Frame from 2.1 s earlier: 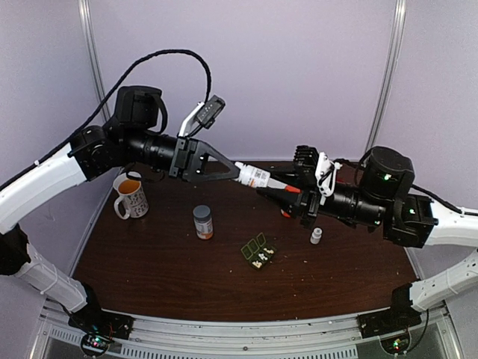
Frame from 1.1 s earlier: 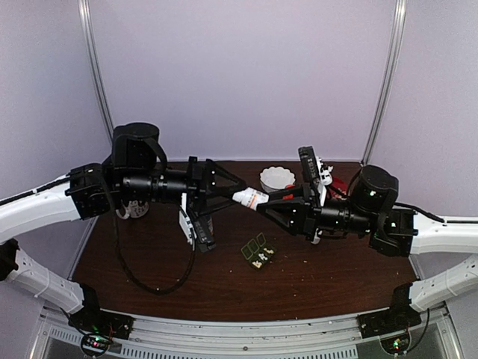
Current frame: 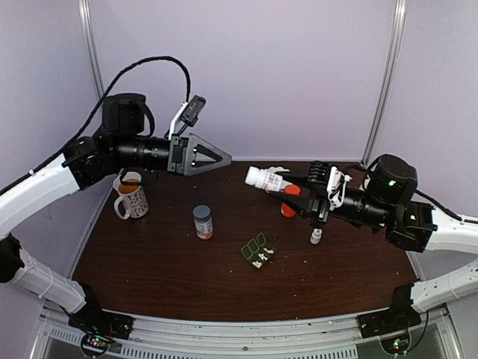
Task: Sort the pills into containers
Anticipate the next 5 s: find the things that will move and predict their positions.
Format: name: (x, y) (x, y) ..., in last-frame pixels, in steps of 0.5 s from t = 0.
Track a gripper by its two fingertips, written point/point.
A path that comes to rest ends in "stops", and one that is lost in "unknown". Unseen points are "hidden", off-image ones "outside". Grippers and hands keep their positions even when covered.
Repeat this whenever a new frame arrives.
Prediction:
white pill bottle: (264, 179) (247, 185) (244, 185) (243, 185) (243, 185) (245, 186) (252, 187) (215, 215) (168, 249) (174, 253) (175, 254)
robot's left gripper: (224, 162)/(230, 160) (229, 177)/(231, 168) (229, 181)/(232, 172) (229, 185)/(232, 179) (231, 187)/(232, 183) (231, 188)/(233, 187) (239, 180)/(240, 185) (215, 184)/(219, 191) (160, 245)/(166, 249) (169, 247)/(177, 252) (161, 235)/(184, 247)
robot's right gripper: (271, 192)/(276, 176) (254, 196)/(259, 180) (251, 195)/(256, 179) (251, 193)/(256, 178) (250, 195)/(255, 180) (250, 199)/(254, 184) (258, 199)/(261, 185) (275, 224)/(286, 182) (264, 236)/(281, 204) (259, 236)/(278, 211) (260, 238)/(280, 215)

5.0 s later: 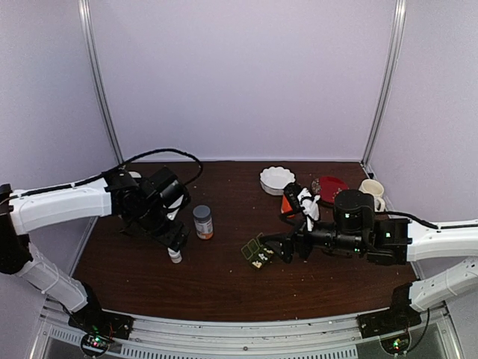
robot's left gripper: (163, 231)/(185, 243) (181, 207)/(202, 214) (219, 217)/(225, 219) (238, 232)/(238, 232) (254, 239)/(254, 239) (262, 242)/(262, 242) (266, 246)/(266, 246) (267, 245)/(268, 245) stops
robot's right gripper: (261, 239)/(280, 217) (277, 265)/(288, 259) (278, 266)/(278, 266) (276, 266)/(276, 266) (275, 262)/(275, 262) (274, 257)/(274, 257) (272, 256)/(272, 256) (273, 255)/(275, 255) (272, 249)/(279, 250) stops

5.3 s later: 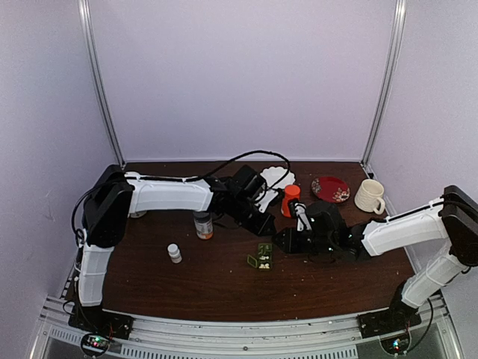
robot's left gripper: (274, 234)/(275, 234) (263, 229)/(264, 230) (249, 248)/(249, 248) (256, 252)/(256, 252) (262, 253)/(262, 253) (264, 253)/(264, 253) (263, 253)/(263, 253) (263, 253)/(263, 253) (263, 253)/(263, 253) (259, 221)/(260, 222) (230, 253)/(230, 253)
robot's right gripper: (273, 239)/(278, 239) (279, 250)/(279, 250) (274, 259)/(274, 259) (273, 260)/(273, 260) (272, 260)/(272, 260) (271, 259)/(272, 259) (270, 254)/(275, 254) (267, 255)/(271, 254) (267, 254)/(271, 254) (270, 250)/(275, 250) (276, 264)/(277, 264)

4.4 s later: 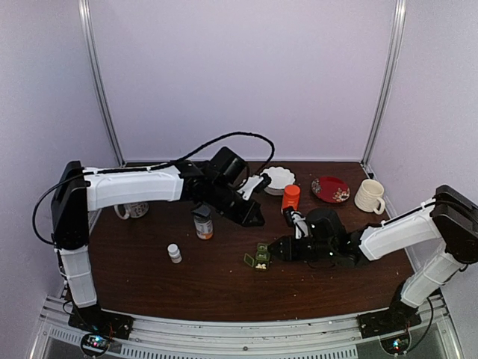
robot's left gripper: (262, 224)/(263, 224) (231, 251)/(231, 251) (237, 258)/(237, 258) (248, 257)/(249, 257) (255, 265)/(255, 265) (260, 262)/(260, 262) (262, 261)/(262, 261) (262, 261)/(262, 261) (258, 257)/(258, 257) (257, 237)/(257, 237) (258, 246)/(258, 246)
robot's right gripper: (269, 249)/(274, 248) (276, 262)/(279, 262) (273, 266)/(273, 266) (271, 266)/(271, 266) (269, 265)/(269, 265) (269, 265)/(271, 265) (267, 262)/(272, 262) (264, 264)/(267, 264) (268, 251)/(274, 251) (264, 243)/(264, 243) (263, 247)/(263, 247)

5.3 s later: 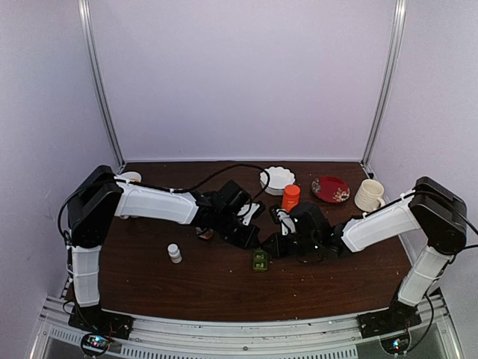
robot's left gripper: (258, 246)/(258, 246) (259, 244)/(259, 244) (259, 245)/(259, 246) (260, 249)/(260, 249) (259, 247)/(259, 247) (260, 251)/(260, 251) (256, 250)/(256, 250) (256, 250)/(256, 250) (255, 249)/(255, 249) (211, 225)/(230, 232) (160, 230)/(189, 236)
robot's right gripper: (262, 246)/(262, 246) (260, 246)/(260, 246) (262, 243)/(262, 243) (259, 259)/(259, 259) (259, 259)/(259, 259) (259, 259)/(259, 259) (260, 259)/(260, 259) (259, 263)/(259, 263) (267, 242)/(267, 242) (305, 222)/(325, 217) (326, 217)/(353, 214)

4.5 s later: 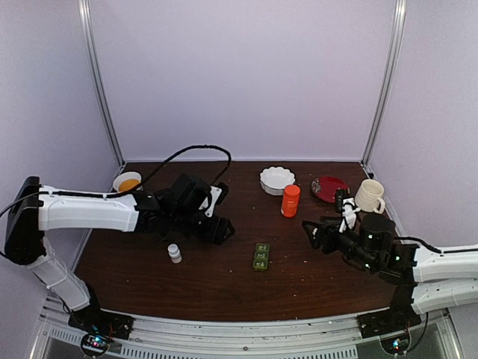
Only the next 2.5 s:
robot's left gripper: (216, 225)/(233, 231) (163, 228)/(191, 234) (131, 223)/(160, 224) (111, 199)/(138, 200) (93, 189)/(121, 190) (95, 196)/(120, 197)
robot's right gripper: (303, 223)/(320, 219) (326, 217)/(352, 214) (341, 209)/(371, 208) (358, 195)/(387, 194) (364, 191)/(391, 194) (365, 188)/(390, 191)

